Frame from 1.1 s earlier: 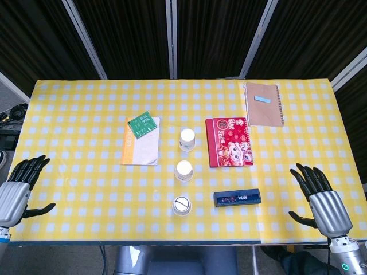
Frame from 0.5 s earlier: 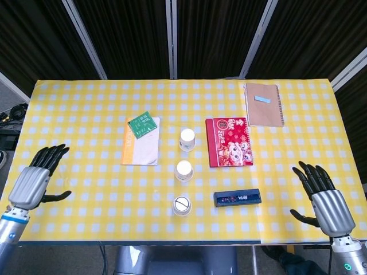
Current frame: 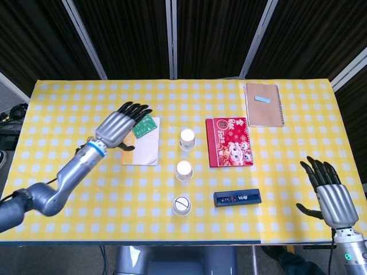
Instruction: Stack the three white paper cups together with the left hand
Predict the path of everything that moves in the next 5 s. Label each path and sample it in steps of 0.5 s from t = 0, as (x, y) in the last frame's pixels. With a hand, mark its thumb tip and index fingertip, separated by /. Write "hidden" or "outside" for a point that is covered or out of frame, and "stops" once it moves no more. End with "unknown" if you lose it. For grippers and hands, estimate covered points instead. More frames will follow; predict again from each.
white paper cup: (187, 140) (187, 140) (187, 139) (188, 137) (182, 137) (167, 152) (174, 167) (183, 169) stops
left robot hand: (134, 147)/(152, 111) (171, 143)/(192, 113) (185, 150)/(201, 127) (186, 144)/(194, 130) (179, 144)/(188, 129) (163, 160)/(174, 146) (168, 175)/(180, 162) (176, 175)/(189, 163) (179, 175)/(200, 157) (172, 182)/(204, 158) (155, 197)/(186, 180)
right robot hand: (296, 204)/(300, 162) (305, 198)/(312, 156) (309, 196)/(318, 154) (309, 197)/(317, 154) (304, 199)/(312, 156) (303, 199)/(310, 156) (304, 199)/(311, 156) (305, 198)/(313, 156) (305, 198)/(313, 155) (304, 199)/(311, 156) (302, 199)/(310, 156)

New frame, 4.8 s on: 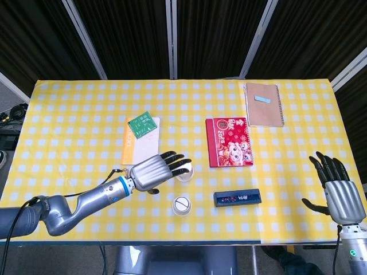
white paper cup with black line: (182, 206) (182, 206) (182, 206) (181, 204) (185, 182) (184, 164) (183, 166) (184, 168) stops
left robot hand: (158, 191)/(189, 171) (149, 206)/(181, 195) (166, 210)/(190, 201) (174, 210)/(194, 203) (177, 187)/(194, 177) (175, 169)/(191, 156) (175, 170)/(194, 157) (176, 173)/(197, 158) (178, 172)/(203, 151) (152, 158)/(172, 125) (95, 175)/(98, 134)

